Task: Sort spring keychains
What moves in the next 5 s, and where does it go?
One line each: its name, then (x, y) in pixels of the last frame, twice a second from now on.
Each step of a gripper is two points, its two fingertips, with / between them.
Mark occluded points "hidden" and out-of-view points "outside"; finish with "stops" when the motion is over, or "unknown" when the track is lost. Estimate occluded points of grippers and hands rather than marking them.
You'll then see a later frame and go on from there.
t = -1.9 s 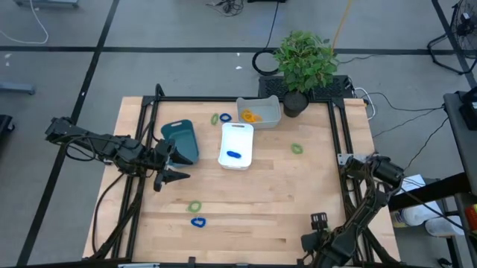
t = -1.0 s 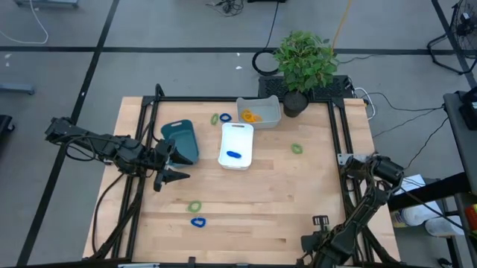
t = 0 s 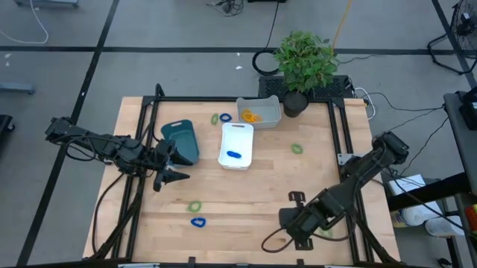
blue spring keychain: hidden hidden hidden hidden hidden (235, 134) (237, 143) (236, 148) (233, 148) (233, 148) hidden
robot's right gripper: (289, 227)/(289, 227) (271, 221)/(271, 221) (247, 201)/(247, 201) (235, 164)/(235, 164) (234, 133)/(234, 133) (235, 130)/(235, 130) (236, 140)/(236, 140) (236, 144)/(236, 144) (233, 148)/(234, 141) (228, 154)/(229, 142) (227, 157)/(228, 145)

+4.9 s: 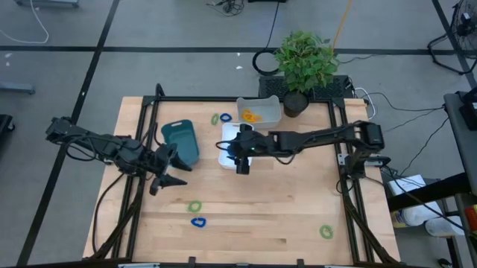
robot's left gripper: (193, 171)/(188, 183) (198, 174)/(194, 186) (198, 176)/(197, 189) (196, 193)/(195, 206) (195, 209)/(193, 223) (202, 217)/(199, 231) (204, 215)/(202, 228) (202, 210)/(200, 223) (204, 210)/(202, 222) (206, 218)/(205, 221) (204, 222)/(204, 222)
robot's right gripper: (227, 156)/(228, 144) (234, 168)/(235, 155) (237, 172)/(238, 158) (242, 176)/(241, 161) (263, 180)/(261, 165) (280, 178)/(276, 163) (279, 186)/(275, 171) (283, 194)/(278, 179) stops

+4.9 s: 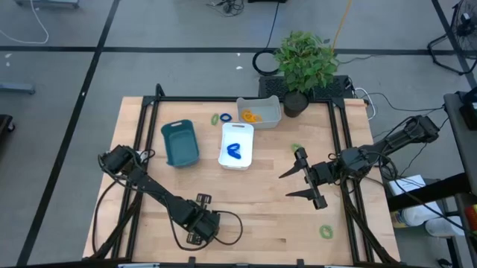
blue spring keychain: hidden hidden hidden hidden hidden hidden (205, 157) (224, 150) (236, 146) stops
robot's left gripper: (204, 222)/(204, 222) (203, 221)/(203, 221) (201, 211)/(201, 211) (184, 192)/(184, 192) (176, 183)/(176, 183) (189, 166)/(189, 166) (209, 150)/(209, 150) (231, 138)/(231, 138) (241, 139)/(241, 139) (240, 138)/(240, 140) (242, 134)/(242, 143)

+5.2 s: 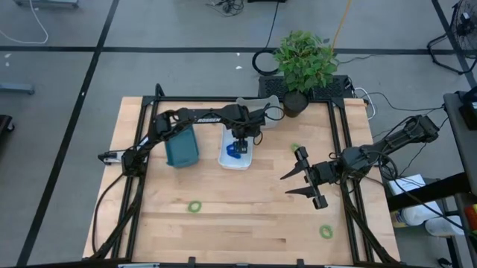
black camera: hidden hidden hidden hidden hidden hidden (169, 265) (181, 261) (195, 257) (207, 253) (211, 252)
robot's left gripper: (241, 133)/(242, 144) (234, 129)/(235, 144) (223, 142)/(222, 158) (189, 151)/(192, 167) (176, 153)/(181, 168) (185, 134)/(193, 147) (195, 107)/(199, 122) (203, 94)/(204, 109) (215, 93)/(215, 107) (222, 107)/(219, 119) (225, 114)/(221, 125)
robot's right gripper: (285, 191)/(281, 179) (285, 191)/(281, 179) (285, 191)/(281, 180) (284, 192)/(280, 181) (284, 193)/(280, 181) (284, 193)/(280, 181) (283, 193)/(279, 182) (281, 186)/(278, 175) stops

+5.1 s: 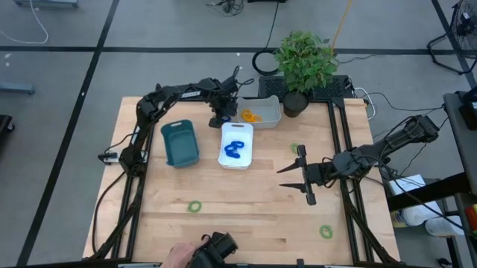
blue spring keychain: (225, 118) (225, 119) (219, 114) (214, 109) (213, 117) (212, 124) (226, 129) (235, 141) (239, 142) stops
black camera: (212, 252) (209, 253) (204, 256) (198, 260) hidden hidden hidden hidden hidden hidden hidden
robot's left gripper: (225, 113)/(222, 125) (221, 119)/(220, 121) (219, 116)/(218, 117) (210, 109)/(210, 110) (202, 116)/(202, 117) (209, 123)/(209, 124) (222, 127)/(222, 128) (229, 137)/(229, 138) (235, 145)/(235, 146) (235, 142)/(235, 149) (236, 136)/(236, 150)

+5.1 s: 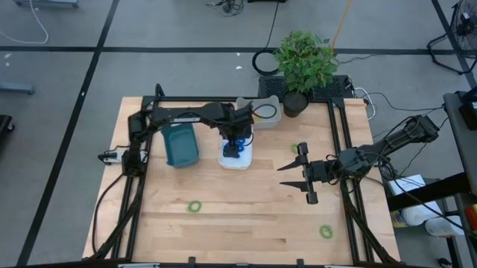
green spring keychain: (326, 232) (326, 232) (326, 232) (326, 232) (326, 232) (326, 232) (326, 230) (317, 218) (301, 199) (272, 179) (248, 169)
robot's left gripper: (237, 136)/(236, 150) (227, 141)/(225, 156) (200, 154)/(201, 169) (194, 168)/(195, 183) (194, 168)/(196, 183) (194, 168)/(195, 182) (193, 169)/(196, 182) (193, 169)/(195, 181) (194, 169)/(196, 181) (202, 171)/(204, 183) (210, 166)/(212, 179)
robot's right gripper: (280, 182)/(278, 170) (279, 183)/(277, 172) (285, 199)/(282, 185) (305, 212)/(303, 198) (325, 233)/(326, 221) (328, 232)/(330, 220) (327, 221)/(328, 220) (322, 217)/(322, 217) (300, 196)/(300, 196) (274, 174)/(274, 174) (252, 163)/(252, 163)

